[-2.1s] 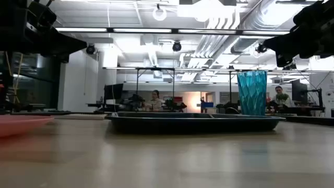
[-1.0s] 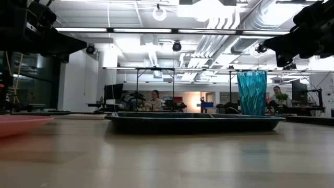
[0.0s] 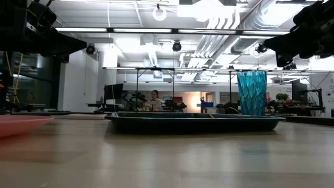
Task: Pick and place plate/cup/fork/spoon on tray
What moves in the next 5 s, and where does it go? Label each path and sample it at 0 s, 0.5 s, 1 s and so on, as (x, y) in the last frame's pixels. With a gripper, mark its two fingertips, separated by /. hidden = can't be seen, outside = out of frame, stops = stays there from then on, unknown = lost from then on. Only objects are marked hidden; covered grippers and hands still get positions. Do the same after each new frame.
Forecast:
robot's right gripper: (264, 44)/(264, 44) (264, 44)/(264, 44) (264, 44)/(264, 44) (264, 44)/(264, 44) (264, 44)/(264, 44) (264, 44)/(264, 44) (264, 44)/(264, 44) (264, 44)/(264, 44) (264, 44)/(264, 44) outside (243, 4)/(243, 5)

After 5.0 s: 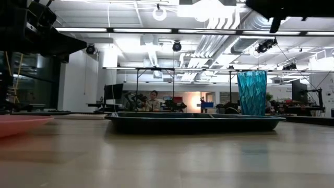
blue faceted cup: (253, 97) (253, 97) (247, 92) (231, 79) (216, 66) (204, 73) (193, 92) (191, 96) (189, 97) stops
robot's right gripper: (243, 4)/(243, 5) (233, 52)/(241, 54) (237, 77)/(246, 76) (242, 88)/(248, 87) (223, 59)/(223, 59) (192, 73)/(192, 73) (186, 84)/(186, 84) (187, 86)/(187, 86) (184, 86)/(185, 86) (179, 75)/(183, 76) (191, 50)/(194, 55)

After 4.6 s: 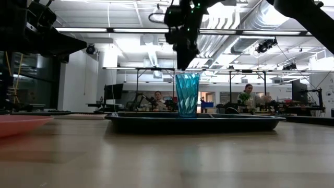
metal fork: hidden hidden hidden hidden hidden hidden hidden (332, 130) (324, 85) (237, 97) (212, 109)
robot's right gripper: (179, 69)/(183, 71) (196, 43)/(199, 48) (264, 45)/(272, 51) outside outside outside outside outside (329, 88)/(329, 88) (224, 92)/(224, 92) (216, 115)/(216, 115)

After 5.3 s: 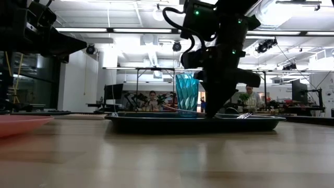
robot's right gripper: (208, 116)/(208, 116) (212, 119)/(211, 119) (210, 108)/(208, 107) outside outside outside outside outside outside outside outside

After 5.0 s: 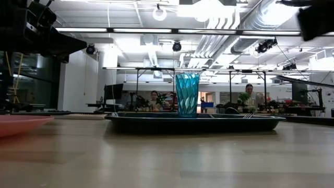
dark-handled spoon: (331, 86) (252, 82) (218, 112) (220, 116) (218, 120) hidden hidden hidden hidden hidden hidden
robot's left gripper: (86, 45)/(86, 45) (86, 45)/(86, 45) (86, 45)/(86, 45) (86, 45)/(86, 45) (86, 45)/(86, 45) (86, 45)/(86, 45) (86, 45)/(86, 45) (86, 45)/(86, 45) (86, 41)/(86, 41) (87, 48)/(83, 41) (50, 87)/(34, 69)
robot's right gripper: outside (236, 77)/(236, 77) (226, 113)/(226, 113) (230, 119)/(230, 119) (226, 124)/(225, 123) (218, 114)/(214, 113) (253, 87)/(247, 86) (232, 51)/(232, 59) (231, 14)/(230, 24) (226, 26)/(226, 34) (224, 31)/(224, 38)

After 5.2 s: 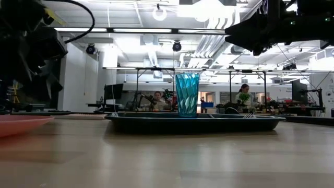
pink plate: (5, 125) (5, 125) (13, 108) (22, 86) (90, 55) (143, 83) (152, 104) (155, 111) (159, 116) stops
robot's left gripper: (49, 97)/(32, 82) (47, 122)/(28, 116) (37, 125)/(20, 120) (31, 105)/(30, 105) (107, 17)/(107, 17) (138, 56)/(138, 56) (141, 85)/(141, 85) (145, 94)/(147, 93) (138, 77)/(140, 75) (131, 40)/(130, 34) (122, 19)/(119, 13)
robot's right gripper: (224, 31)/(224, 38) (224, 32)/(224, 39) (224, 32)/(224, 39) (224, 35)/(224, 42) (224, 36)/(224, 43) (224, 38)/(224, 44) (225, 42)/(225, 49) stops

